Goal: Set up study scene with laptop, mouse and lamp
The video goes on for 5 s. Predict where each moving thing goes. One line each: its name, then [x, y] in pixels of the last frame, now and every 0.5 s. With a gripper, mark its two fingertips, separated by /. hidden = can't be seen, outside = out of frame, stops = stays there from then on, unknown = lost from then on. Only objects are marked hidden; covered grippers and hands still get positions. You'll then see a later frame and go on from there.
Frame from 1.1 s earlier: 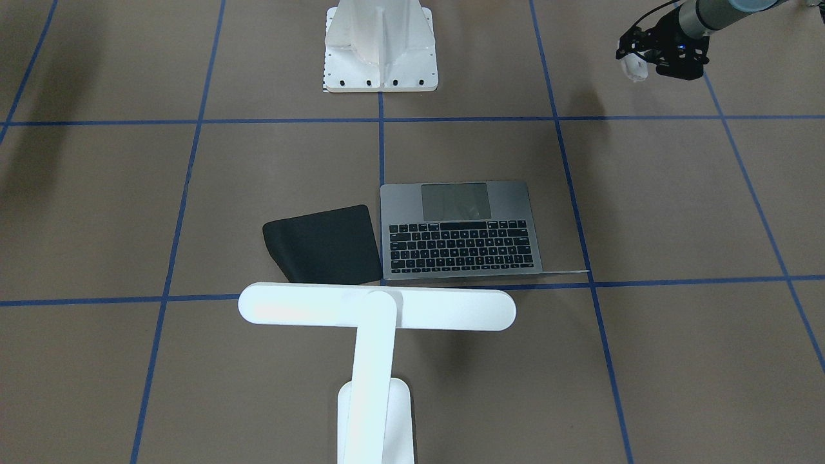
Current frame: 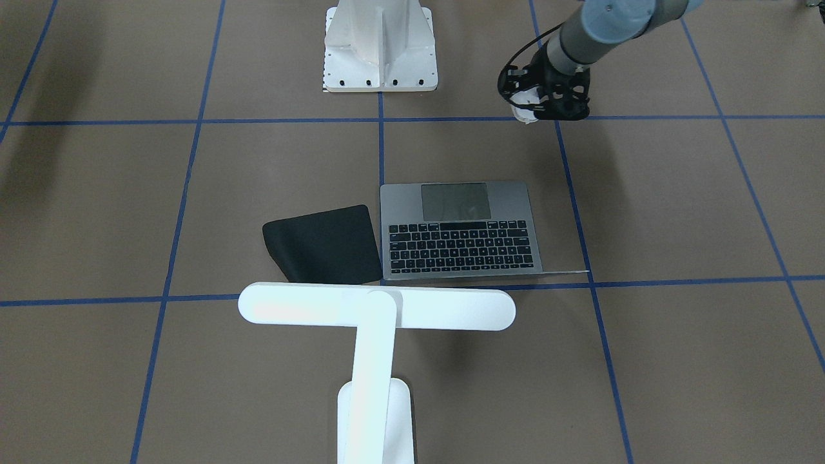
white computer mouse: [525, 106] [409, 148] [376, 185] [350, 223] [336, 242] stops
robot's left gripper: [501, 103]/[473, 103] [426, 134]/[395, 137] [363, 198]/[333, 202] [354, 216]/[324, 220] [357, 227]/[315, 232] [354, 219]/[308, 224] [413, 184]/[365, 184] [533, 153]/[483, 146] [671, 151]/[618, 140] [809, 135]/[751, 123] outside

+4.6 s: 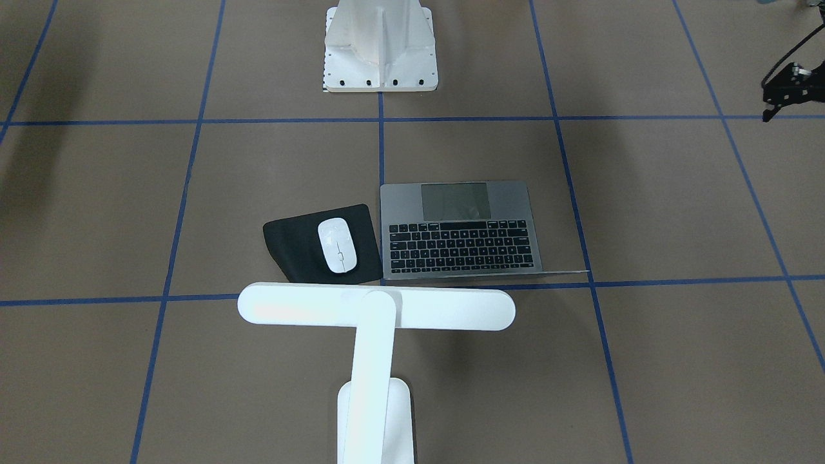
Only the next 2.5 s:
robot's left gripper: [824, 131]/[767, 119] outside outside outside stops

